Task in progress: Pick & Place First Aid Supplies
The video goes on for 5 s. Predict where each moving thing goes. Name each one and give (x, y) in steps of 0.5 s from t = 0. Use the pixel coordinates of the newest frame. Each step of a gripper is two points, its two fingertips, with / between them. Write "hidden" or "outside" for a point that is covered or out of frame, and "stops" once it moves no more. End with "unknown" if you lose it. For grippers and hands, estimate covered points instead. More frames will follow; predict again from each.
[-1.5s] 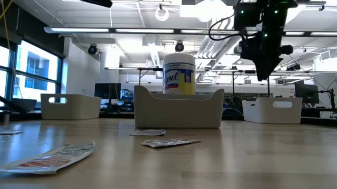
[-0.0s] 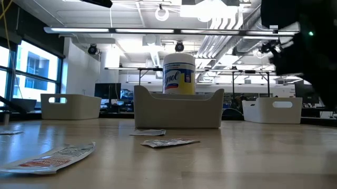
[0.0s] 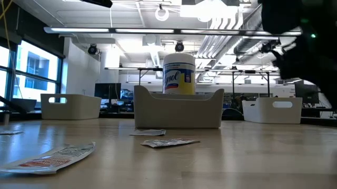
gray-white sachet: hidden hidden hidden hidden hidden hidden hidden (324, 128) (296, 107) (253, 75) (214, 35)
beige bin with scooped sides: (179, 109) (179, 109) (179, 109) (179, 109) (179, 109) (179, 109) (179, 109) (168, 109) (163, 109) stops
robot's left gripper: (110, 3)/outside (110, 3)/outside (110, 3)/outside (110, 3)/outside (110, 3)/outside (110, 3)/outside (110, 4)/outside (110, 3)/outside outside outside (125, 2)/outside
robot's right gripper: outside outside outside outside outside outside outside (329, 128)/(329, 128) (331, 113)/(331, 113) (268, 80)/(268, 80) outside

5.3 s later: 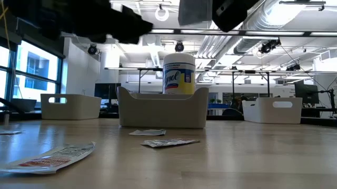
gray-white sachet: (196, 7) (187, 11) (185, 10) (148, 17) (111, 40) (75, 66) hidden hidden hidden hidden hidden
robot's left gripper: (148, 22)/(131, 17) (191, 20)/(174, 10) outside (149, 25)/(149, 25) (99, 42)/(99, 42) (68, 69)/(68, 69) (61, 88)/(61, 88) (70, 104)/(70, 104) (76, 101)/(76, 101) (74, 108)/(74, 108) (73, 107)/(75, 108)
robot's right gripper: outside outside outside outside outside/(201, 2) outside/(193, 6) outside/(187, 8) outside/(188, 3) outside/(189, 6) (179, 16)/(177, 21) (177, 19)/(176, 24)

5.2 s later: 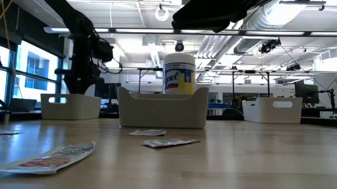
white packet with orange label: (7, 132) (7, 132) (7, 132) (7, 132) (7, 132) (7, 132) (10, 132) (45, 94) (88, 48) (122, 44) (121, 46)
robot's left gripper: (74, 99)/(78, 101) (85, 68)/(89, 68) (77, 53)/(71, 47) outside (21, 117)/(0, 120) (19, 139)/(6, 144) (16, 143)/(15, 144) (59, 90)/(59, 90) (96, 17)/(96, 17) (135, 12)/(135, 12) (133, 13)/(133, 13)
robot's right gripper: (177, 19)/(176, 24) (178, 21)/(177, 26) (178, 20)/(176, 26) (181, 22)/(179, 30) (181, 22)/(180, 30) (181, 24)/(181, 33) (181, 24)/(181, 33) (178, 24)/(177, 31) (142, 19)/(141, 23) (137, 19)/(135, 24) (137, 26)/(137, 27)

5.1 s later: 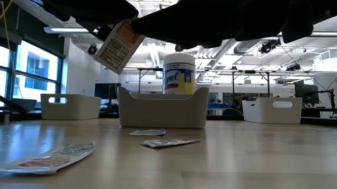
white packet with orange label: (121, 46) (162, 42) (228, 54) (260, 73) (270, 87) hidden hidden hidden hidden hidden hidden
robot's left gripper: (133, 12)/(132, 12) outside outside outside outside outside outside (71, 19)/(48, 8) (71, 49)/(48, 44) (76, 55)/(59, 54) (80, 55)/(67, 54)
robot's right gripper: (137, 26)/(137, 26) (156, 18)/(156, 18) (238, 38)/(238, 38) (260, 67)/(260, 67) (268, 86)/(268, 86) (269, 102)/(270, 102) (259, 90)/(264, 89) (237, 74)/(239, 74) (245, 16)/(237, 24) (141, 75)/(140, 77) (100, 127)/(102, 123)

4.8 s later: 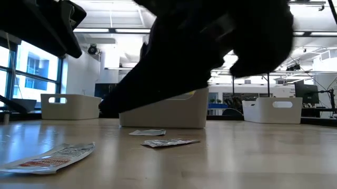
white packet with orange label: (51, 159) (51, 159) (50, 154) (88, 146) (132, 144) (141, 146) (173, 126) (213, 101) (252, 76) (268, 80) (271, 89)
printed foil packet: (170, 142) (170, 142) (170, 142) (170, 142) (175, 142) (176, 142) (179, 142) (181, 141) (184, 141) stops
robot's left gripper: (78, 55)/(64, 54) (82, 54)/(70, 53) (84, 53)/(72, 52) (83, 53)/(72, 53) (83, 54)/(71, 53) (83, 53)/(71, 53) (83, 53)/(71, 52) (83, 53)/(71, 52) (82, 53)/(71, 52) (83, 53)/(71, 52) (69, 56)/(52, 53)
robot's right gripper: (111, 104)/(112, 104) (94, 132)/(97, 129) (96, 144)/(99, 138) (109, 149)/(109, 148) (133, 132)/(133, 132) (125, 127)/(126, 124) (127, 143)/(127, 141) (141, 123)/(141, 123) (218, 72)/(218, 72) (266, 79)/(266, 79) (265, 82)/(265, 82)

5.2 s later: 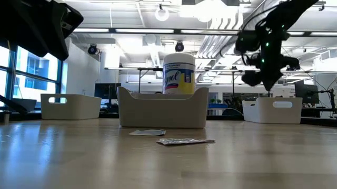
robot's right gripper: (268, 89)/(268, 89) (273, 96)/(273, 96) (269, 99)/(269, 99) (265, 106)/(267, 105) (254, 90)/(258, 88) (240, 69)/(243, 69) (247, 60)/(247, 64) (243, 66)/(238, 70) (179, 63)/(174, 67) (158, 112)/(153, 111) (173, 147)/(165, 141)

